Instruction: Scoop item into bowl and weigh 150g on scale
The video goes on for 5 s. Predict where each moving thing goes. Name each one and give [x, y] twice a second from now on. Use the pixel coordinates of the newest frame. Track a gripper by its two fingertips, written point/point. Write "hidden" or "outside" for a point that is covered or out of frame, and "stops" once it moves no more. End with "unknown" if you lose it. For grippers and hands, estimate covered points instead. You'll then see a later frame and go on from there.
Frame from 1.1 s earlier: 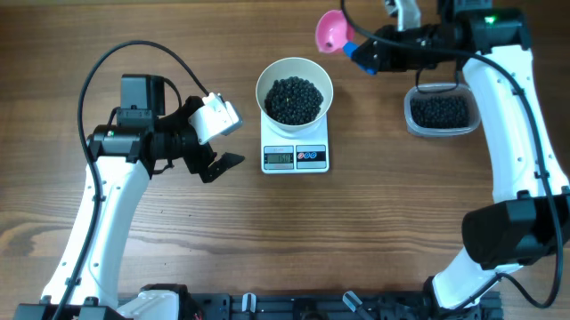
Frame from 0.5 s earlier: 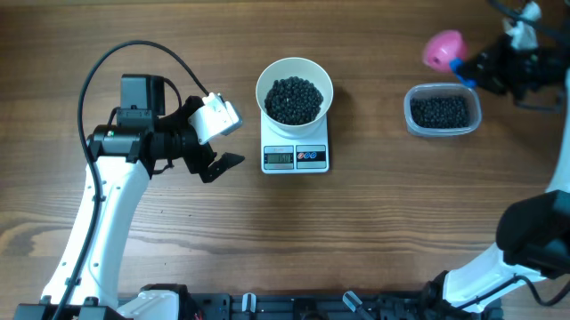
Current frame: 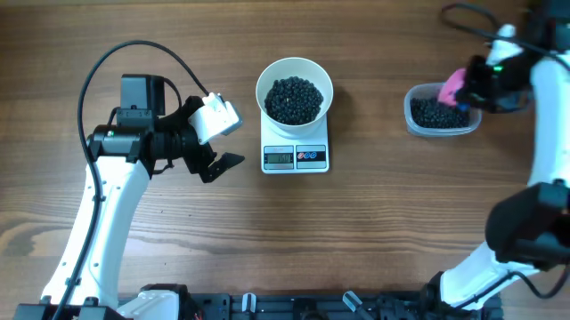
pink scoop with blue handle: [456, 90] [446, 113] [439, 113] [432, 118] stops
robot's right gripper: [456, 99]/[460, 101] [435, 121]/[440, 121] [436, 107]/[440, 108] [419, 114]/[440, 131] [430, 91]/[463, 124] [455, 114]/[492, 152] [462, 102]/[518, 113] [442, 157]/[493, 162] [425, 160]/[472, 164] stops

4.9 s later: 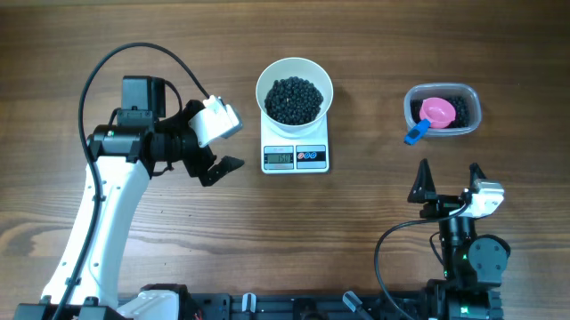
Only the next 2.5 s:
robot's left gripper: [221, 122]/[241, 163] [185, 112]/[226, 147] [154, 160]/[204, 168] [150, 168]/[199, 171] stops

